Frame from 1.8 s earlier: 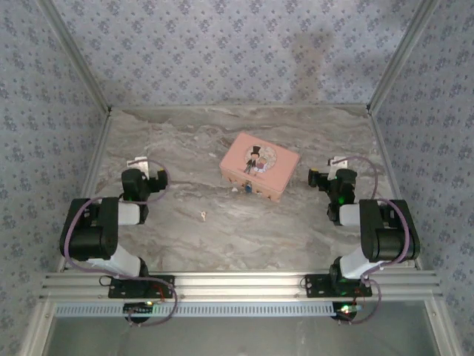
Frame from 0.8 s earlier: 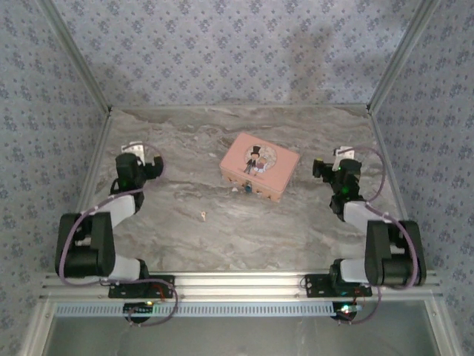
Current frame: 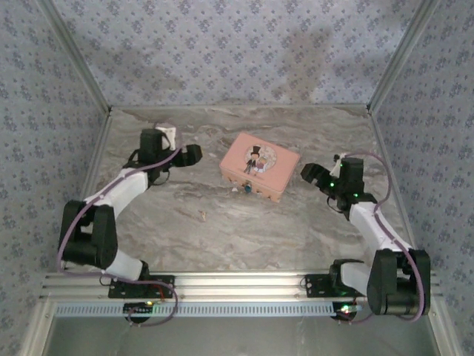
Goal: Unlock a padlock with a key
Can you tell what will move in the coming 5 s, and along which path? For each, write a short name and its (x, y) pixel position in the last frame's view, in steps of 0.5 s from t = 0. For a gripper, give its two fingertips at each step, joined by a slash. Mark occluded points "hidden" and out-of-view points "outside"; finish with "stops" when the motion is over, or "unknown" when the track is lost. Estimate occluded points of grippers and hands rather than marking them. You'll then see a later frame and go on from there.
pink box with cartoon couple: (260, 167) (260, 167) (252, 165) (246, 163) stops
robot's left gripper: (181, 152)/(200, 149) (219, 150)/(234, 148) (220, 165)/(235, 163) (209, 167)/(226, 164) (186, 168)/(205, 164) (194, 208)/(205, 207) (200, 212)/(207, 212) (201, 210)/(205, 210) (205, 208)/(205, 208) (225, 176)/(225, 176) (237, 171)/(237, 171)
robot's right gripper: (305, 170)/(322, 181) (284, 161)/(299, 171) (274, 145)/(288, 155) (264, 144)/(279, 152) (276, 156)/(292, 160) (267, 183)/(278, 183) (265, 185)/(277, 184) (266, 186)/(278, 185) (266, 185)/(277, 185) (269, 179)/(279, 178) (262, 179)/(268, 178)

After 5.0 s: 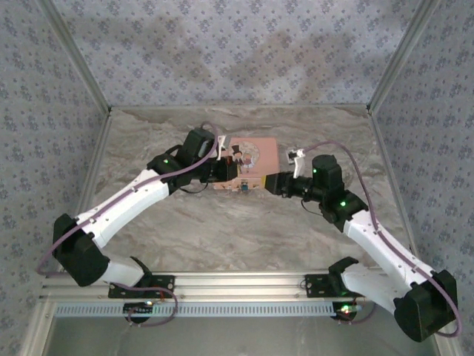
small silver keys: hidden hidden hidden hidden hidden (246, 172) (245, 171) (248, 170) (250, 170) (253, 170) (256, 171)
robot's left gripper: (237, 170)/(237, 170) (232, 169)/(232, 169) (232, 169)/(232, 169) (232, 166)/(232, 166) (233, 162)/(233, 162) (215, 156)/(226, 151) (228, 154)/(233, 153) (246, 160)/(249, 160) (253, 161)/(254, 161) (253, 161)/(253, 161) (256, 165)/(256, 165)
robot's right gripper: (262, 179)/(268, 178) (239, 183)/(247, 182) (231, 181)/(239, 180) (229, 176)/(236, 175) (232, 172)/(232, 172) (246, 171)/(246, 171) (247, 172)/(247, 172) (247, 173)/(248, 173) (248, 173)/(248, 173) (258, 172)/(261, 168) (260, 173)/(263, 169)

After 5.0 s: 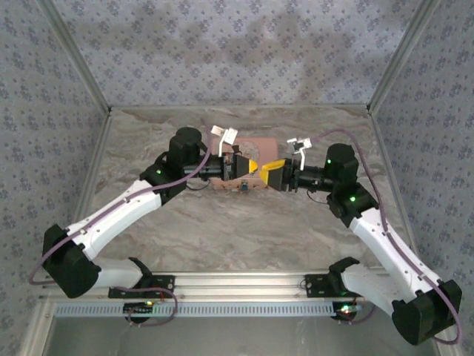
robot's right gripper: (260, 173)/(263, 168) (257, 175)/(260, 171) (258, 174)/(258, 174) (263, 168)/(263, 168) (264, 162)/(264, 162) (261, 163)/(261, 163) (260, 165)/(260, 164) (259, 166)/(259, 166) (259, 165)/(259, 164) (259, 165)/(259, 165) (262, 168)/(264, 164)

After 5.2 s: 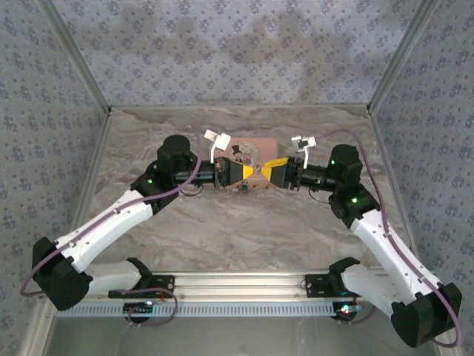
small silver keys: (257, 170) (256, 180) (251, 195) stops
robot's left gripper: (252, 169)/(252, 169) (249, 183)/(249, 183) (246, 194)/(246, 194) stops
robot's right gripper: (262, 169)/(265, 165) (272, 171)/(280, 168) (255, 199)/(263, 194) (249, 197)/(257, 192) (258, 186)/(266, 182) (257, 188)/(265, 184) (250, 189)/(255, 185) (252, 195)/(257, 192) (252, 193)/(256, 189) (251, 199)/(257, 194) (252, 196)/(255, 193)

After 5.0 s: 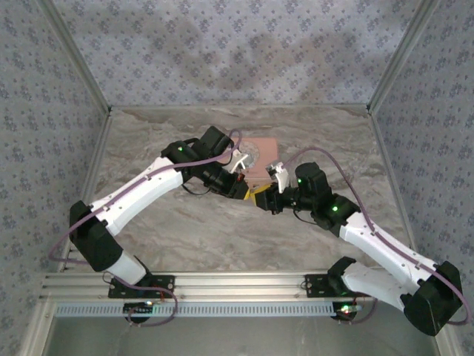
small silver keys: (250, 194) (251, 193) (252, 193) (252, 193) (253, 192) (256, 185) (259, 178) (262, 172) (264, 165) stops
robot's left gripper: (247, 197)/(247, 197) (247, 196)/(247, 196) (248, 195)/(248, 195) (249, 197)/(249, 197) (248, 198)/(248, 198) (240, 183)/(246, 184) (240, 177)/(250, 179) (246, 166)/(253, 169) (261, 172)/(263, 174) (262, 171)/(264, 173) (264, 168)/(265, 168)
robot's right gripper: (252, 196)/(255, 193) (254, 192)/(255, 192) (255, 193)/(262, 188) (253, 194)/(258, 189) (255, 191)/(255, 190) (258, 185)/(258, 185) (260, 174)/(260, 174) (262, 162)/(263, 161) (265, 156)/(265, 156) stops

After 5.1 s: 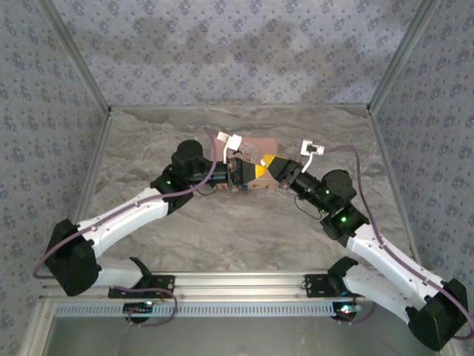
small silver keys: (263, 164) (261, 170) hidden (244, 218) (246, 216) stops
robot's left gripper: (264, 168)/(264, 168) (259, 170)/(259, 170) (231, 228)/(231, 228) (235, 222)/(235, 222) (239, 221)/(239, 221) (238, 222)/(238, 222) (239, 220)/(239, 220) (240, 219)/(240, 219) stops
robot's right gripper: (265, 156)/(265, 156) (276, 166)/(282, 167) (281, 183)/(288, 184) (259, 202)/(264, 200) (249, 213)/(251, 207) (247, 214)/(250, 207) (246, 216)/(249, 208) (244, 209)/(246, 205) (256, 203)/(260, 199) (248, 210)/(250, 204) (247, 212)/(248, 209)

